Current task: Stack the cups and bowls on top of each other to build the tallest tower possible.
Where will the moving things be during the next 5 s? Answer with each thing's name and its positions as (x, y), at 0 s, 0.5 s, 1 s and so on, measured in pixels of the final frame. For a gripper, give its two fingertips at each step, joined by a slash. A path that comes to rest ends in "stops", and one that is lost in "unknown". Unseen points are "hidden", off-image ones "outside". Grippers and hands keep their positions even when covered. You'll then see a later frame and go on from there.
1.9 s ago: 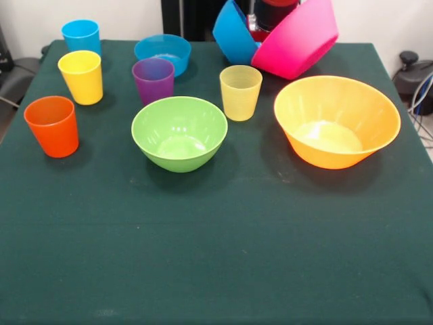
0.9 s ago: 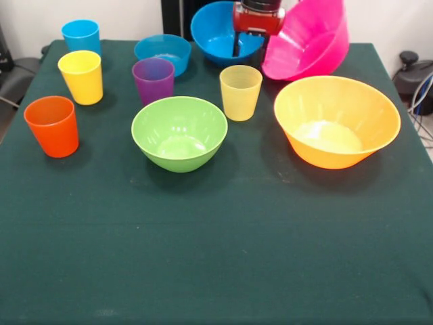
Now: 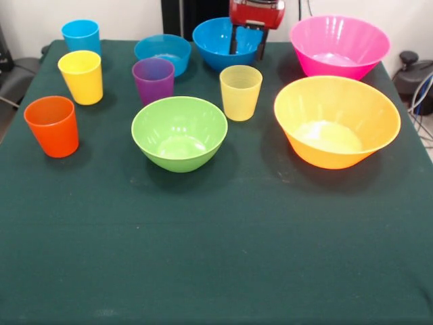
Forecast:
blue bowl: (229, 44) (228, 45) (227, 45) (227, 45) (227, 45) (201, 48) (202, 45) (202, 45) (208, 40) (215, 26) (221, 14)
small translucent blue bowl: (163, 56) (163, 56) (163, 56) (163, 56) (163, 56) (139, 58) stops
gripper: (258, 59)/(238, 56) (252, 58)/(232, 55) (252, 58)/(232, 55) (252, 58)/(232, 55) (252, 58)/(232, 55) (242, 55)/(242, 55) (242, 55)/(242, 55) (242, 55)/(242, 55) (239, 29)/(239, 29) outside outside

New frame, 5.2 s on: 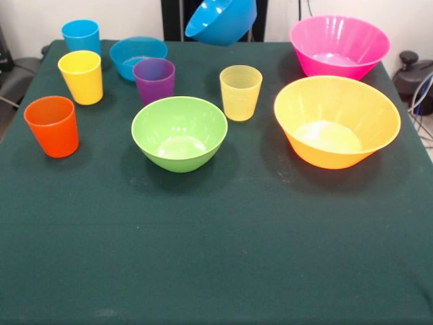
blue bowl: (224, 15) (224, 1) hidden hidden hidden (238, 1) (238, 4) (244, 16) (245, 32) (246, 38) (243, 40)

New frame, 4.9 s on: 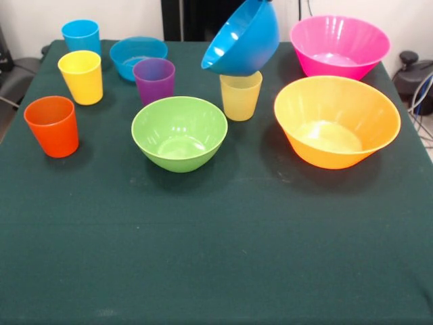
blue bowl: (244, 40) (236, 43) (229, 50) (224, 57) (216, 55) (209, 49) (203, 42) (246, 37) (234, 30) (229, 30) (229, 20)
gripper: outside (259, 0)/(259, 0) (250, 11)/(250, 11) (249, 17)/(249, 17) (243, 16)/(243, 16) (227, 8)/(227, 8) outside outside outside outside outside

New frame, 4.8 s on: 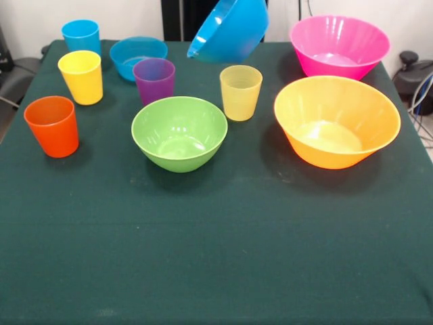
blue bowl: (231, 28) (226, 8) (230, 0) (233, 0) (231, 0) (236, 2) (250, 11) (261, 16) (264, 15) (260, 13) (250, 10)

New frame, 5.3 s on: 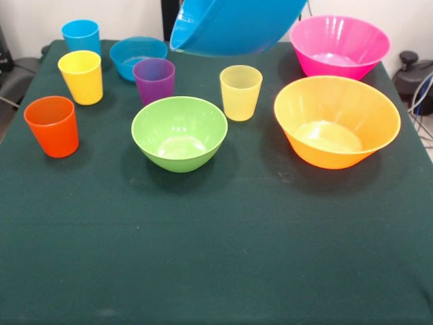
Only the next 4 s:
blue bowl: (242, 5) (237, 4) (233, 12) (234, 11) (236, 24) (239, 24) (241, 27) (261, 57) (354, 182)

